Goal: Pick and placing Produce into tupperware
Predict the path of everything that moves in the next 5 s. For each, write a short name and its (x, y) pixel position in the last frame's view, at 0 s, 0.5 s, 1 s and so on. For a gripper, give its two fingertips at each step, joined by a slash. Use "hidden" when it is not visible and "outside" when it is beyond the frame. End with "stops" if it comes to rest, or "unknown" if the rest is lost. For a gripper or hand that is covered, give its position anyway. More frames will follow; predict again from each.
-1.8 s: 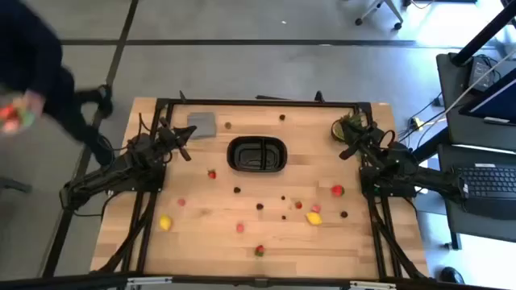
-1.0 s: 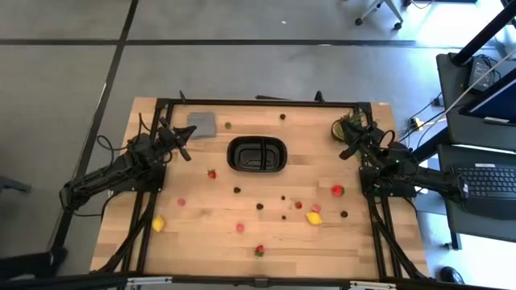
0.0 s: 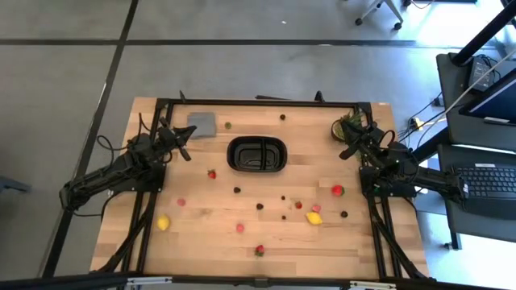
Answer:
robot's right gripper: (341, 122)/(343, 120) (342, 122)/(343, 120) (341, 122)/(343, 120) (341, 122)/(343, 120) (343, 121)/(344, 119) (355, 93)/(357, 92) (309, 81)/(311, 79) (290, 81)/(292, 79) (283, 90)/(285, 88) (281, 92)/(290, 85) (276, 96)/(285, 91)

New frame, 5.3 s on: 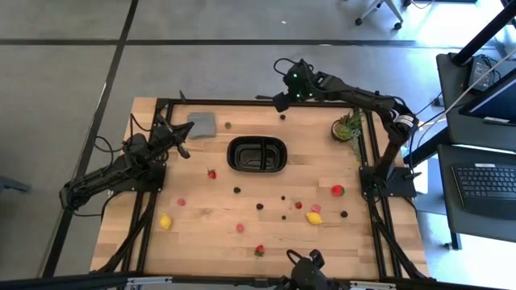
robot's right gripper: (276, 101)/(283, 97) (277, 113)/(284, 108) (279, 112)/(285, 106) (279, 114)/(286, 108) (277, 115)/(287, 106) (277, 116)/(284, 107) (277, 119)/(284, 110) (279, 120)/(286, 110) stops

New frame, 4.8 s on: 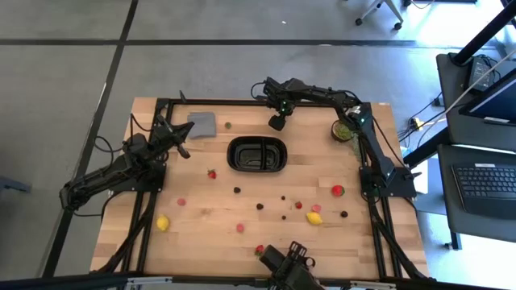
robot's left gripper: (193, 123)/(193, 123) (193, 123)/(193, 123) (193, 123)/(193, 123) (193, 123)/(193, 123) (193, 123)/(193, 123) (190, 119)/(190, 119) (181, 111)/(181, 111) stops
robot's right gripper: (278, 123)/(284, 114) (278, 124)/(284, 115) (278, 124)/(284, 115) (279, 122)/(282, 117) (279, 121)/(282, 117) (282, 123)/(285, 119) (275, 114)/(278, 110) (251, 141)/(253, 135) (247, 152)/(248, 147) stops

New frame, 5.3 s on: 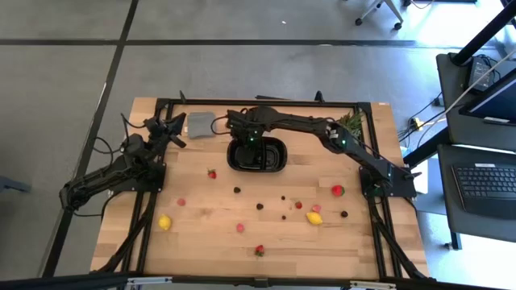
robot's right gripper: (245, 155)/(250, 143) (262, 159)/(266, 142) (281, 172)/(286, 155) (284, 195)/(284, 178) (280, 201)/(280, 184) (283, 204)/(281, 190) (282, 205)/(280, 192) (284, 203)/(283, 195) (284, 200)/(284, 196) (277, 185)/(277, 183) (259, 148)/(260, 146)

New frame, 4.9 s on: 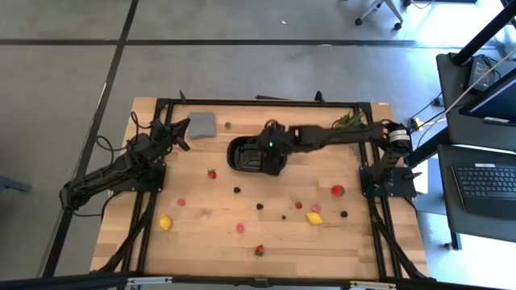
robot's right gripper: (261, 153)/(262, 151) (253, 151)/(254, 149) (255, 156)/(255, 153) (254, 159)/(256, 151) (272, 184)/(271, 175) (279, 205)/(277, 197) (280, 214)/(280, 205) (282, 220)/(282, 211) stops

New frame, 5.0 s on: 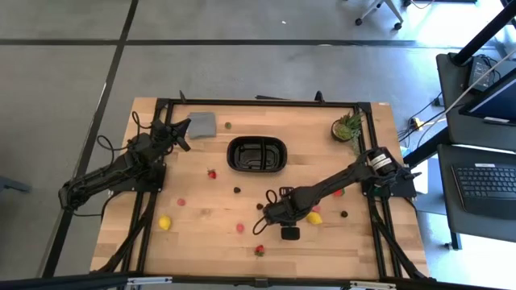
robot's right gripper: (284, 221)/(284, 215) (285, 219)/(285, 216) (285, 217)/(284, 215) (281, 204)/(281, 201) (245, 161)/(245, 158) (245, 161)/(246, 158) (244, 162)/(246, 156) (244, 164)/(247, 154) (244, 164)/(248, 155) (245, 193)/(245, 182) (262, 216)/(261, 205)

